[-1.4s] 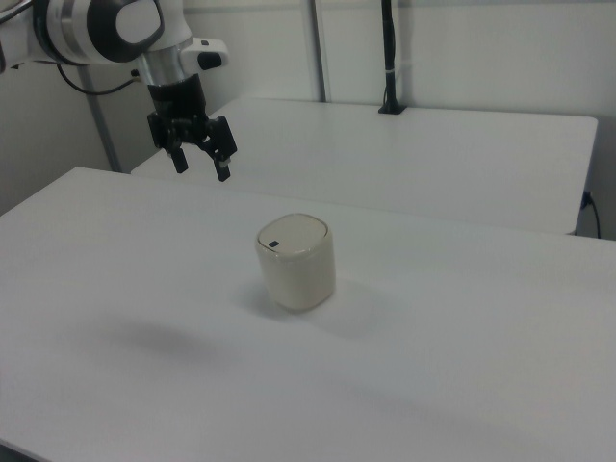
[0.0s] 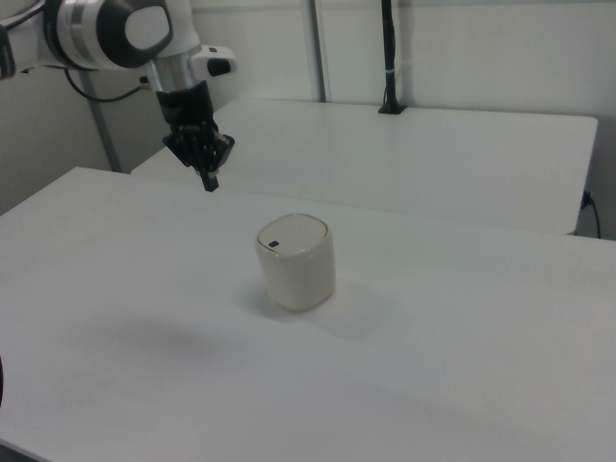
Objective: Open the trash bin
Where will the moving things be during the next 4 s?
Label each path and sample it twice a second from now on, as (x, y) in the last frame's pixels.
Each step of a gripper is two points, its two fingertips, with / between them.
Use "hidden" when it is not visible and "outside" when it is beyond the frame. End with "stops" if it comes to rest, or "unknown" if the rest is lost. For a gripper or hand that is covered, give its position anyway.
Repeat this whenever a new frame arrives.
cream trash bin lid: (293, 234) (293, 234) (293, 235) (293, 234) (293, 233) (299, 217) (306, 201) stops
gripper: (214, 189)/(214, 189) (260, 211)/(260, 211) (278, 234)/(278, 234) (282, 241)/(281, 241) (282, 236)/(281, 236) (240, 199)/(239, 199) (208, 178)/(207, 178) (197, 179)/(193, 179) (212, 177)/(178, 174)

